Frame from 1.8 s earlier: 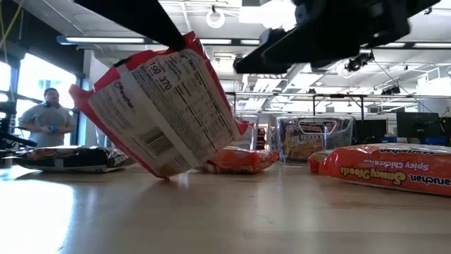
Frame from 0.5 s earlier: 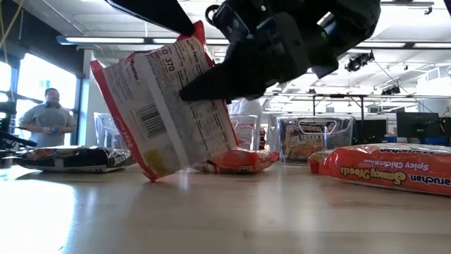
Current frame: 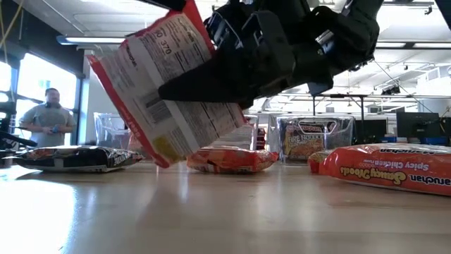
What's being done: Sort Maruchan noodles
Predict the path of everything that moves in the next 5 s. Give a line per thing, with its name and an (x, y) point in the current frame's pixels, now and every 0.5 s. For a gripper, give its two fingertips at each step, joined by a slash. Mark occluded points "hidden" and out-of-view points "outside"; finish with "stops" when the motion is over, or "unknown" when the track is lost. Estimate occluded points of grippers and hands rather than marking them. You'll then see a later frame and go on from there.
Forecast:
red beef ramen packet: (168, 86) (162, 103) (192, 81) (221, 59) (232, 95) (231, 126) (229, 136) (228, 141) stops
robot's left gripper: (183, 4)/(183, 4) (172, 12)/(173, 12) outside (125, 53)/(125, 53) (146, 70)/(146, 70) (161, 80)/(161, 80) (171, 82)/(171, 82) (170, 82)/(170, 82) (170, 83)/(170, 83) (170, 83)/(170, 83) (172, 89)/(172, 89)
robot's right gripper: (163, 94)/(159, 103) (163, 97)/(161, 104) (184, 71)/(181, 77) (221, 62)/(220, 63) (230, 97)/(230, 98) (231, 127)/(231, 127) (227, 137)/(228, 137) (226, 136)/(227, 135) (225, 130)/(225, 128) (226, 105)/(226, 104) (225, 78)/(225, 78)

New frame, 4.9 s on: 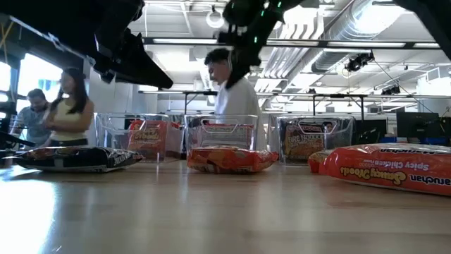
black Fire Noodle packet: (76, 159) (76, 159) (76, 159) (77, 159) (81, 160) (103, 158) (176, 133) (203, 128) (199, 130) (188, 127) (173, 100)
robot's left gripper: (171, 85)/(172, 85) (171, 88)/(171, 88) (179, 100)/(179, 100) (108, 120)/(102, 125) (101, 161)/(95, 172) (147, 158)/(147, 158) (225, 91)/(225, 91) (250, 80)/(250, 80) (256, 78)/(256, 78) (257, 77)/(257, 77) (248, 55)/(252, 54)
robot's right gripper: (227, 91)/(227, 91) (251, 76)/(251, 76) (275, 66)/(275, 66) (277, 59)/(277, 59) (276, 62)/(276, 62) (282, 82)/(281, 83) (266, 86)/(270, 117) (229, 89)/(241, 130) (206, 92)/(220, 136) (191, 82)/(203, 131) (193, 90)/(195, 108)

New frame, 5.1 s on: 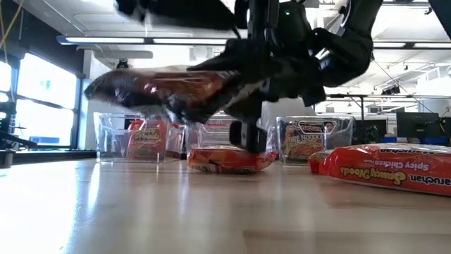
black Fire Noodle packet: (169, 93) (235, 47) (289, 58) (303, 112) (303, 134) (304, 138) (305, 141) stops
robot's left gripper: (234, 26)/(239, 25) (225, 46)/(225, 45) (244, 59)/(244, 58) (245, 68)/(245, 68) (245, 67)/(245, 67) (245, 67)/(245, 67) (245, 67)/(245, 67) (245, 67)/(245, 67) (242, 87)/(242, 86) (222, 120)/(223, 122) (217, 159)/(217, 159)
robot's right gripper: (192, 75)/(192, 94) (233, 35)/(231, 47) (296, 56)/(295, 57) (303, 107)/(301, 107) (305, 128)/(303, 128) (307, 130)/(305, 129) (311, 130)/(309, 128) (313, 109)/(312, 106) (315, 56)/(315, 56) (313, 67)/(313, 67) (310, 67)/(310, 67)

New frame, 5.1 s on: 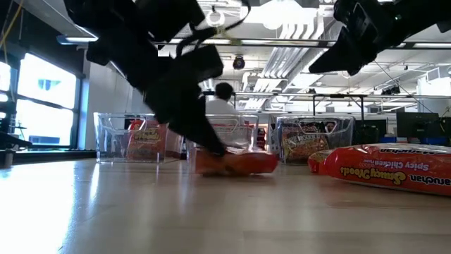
orange Saucy Noods packet: (234, 161) (230, 161) (228, 161) (220, 162) (214, 162) (214, 162) (207, 162) (197, 161) (192, 157) (190, 159) (190, 160)
robot's left gripper: (223, 156)/(223, 156) (261, 87)/(261, 86) (221, 135)/(224, 135) (219, 141)/(220, 139) (217, 120)/(218, 116) (193, 134)/(194, 131) (170, 139)/(171, 137) (172, 153)/(179, 142) (169, 156)/(178, 144) (173, 149)/(181, 137) (170, 160)/(179, 150)
robot's right gripper: (309, 69)/(309, 69) (292, 88)/(292, 88) (286, 113)/(286, 113) (297, 126)/(297, 126) (302, 126)/(302, 126) (294, 129)/(294, 129) (290, 160)/(290, 160) (259, 175)/(259, 175) (251, 168)/(251, 168) stops

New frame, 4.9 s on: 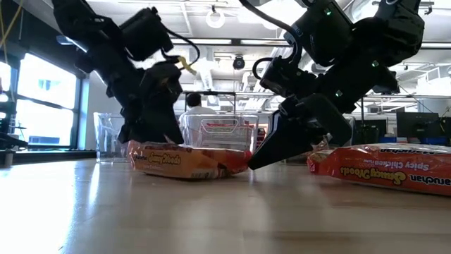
orange Saucy Noods packet: (190, 160) (192, 160) (208, 159) (220, 113) (233, 66) (242, 24) (243, 14) (242, 12) (241, 11) (242, 16) (239, 27)
robot's left gripper: (172, 155)/(181, 145) (183, 163)/(191, 152) (196, 146)/(196, 145) (203, 117)/(204, 116) (215, 52)/(215, 51) (219, 9)/(219, 7) (218, 4)/(219, 3) outside outside outside outside
robot's right gripper: (249, 165)/(249, 165) (248, 165)/(248, 165) (271, 152)/(271, 152) (288, 89)/(288, 89) (315, 60)/(311, 68) (287, 4)/(279, 33) outside/(265, 12) outside/(259, 17) outside/(259, 7) (261, 1)/(258, 12) (255, 15)/(252, 23)

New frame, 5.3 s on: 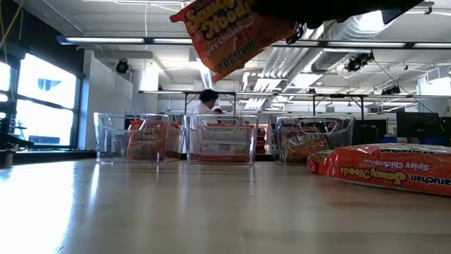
orange Saucy Noods packet: (235, 23) (233, 20) (222, 24) (210, 27) (177, 53) (157, 90) (152, 122) (154, 124) (158, 125) (153, 133) (151, 138)
robot's left gripper: outside (224, 7)/outside (228, 17)/outside (222, 16)/(221, 9) (171, 46)/(168, 44) (156, 82)/(153, 82) (154, 113)/(152, 112) (156, 114)/(154, 114) (160, 114)/(159, 114) (152, 132)/(150, 132) (155, 127)/(153, 127)
robot's right gripper: (253, 7)/(250, 15) (252, 4)/(249, 12) (251, 1)/(248, 9) (249, 4)/(247, 13) (252, 29)/(251, 34) (253, 44)/(253, 45) stops

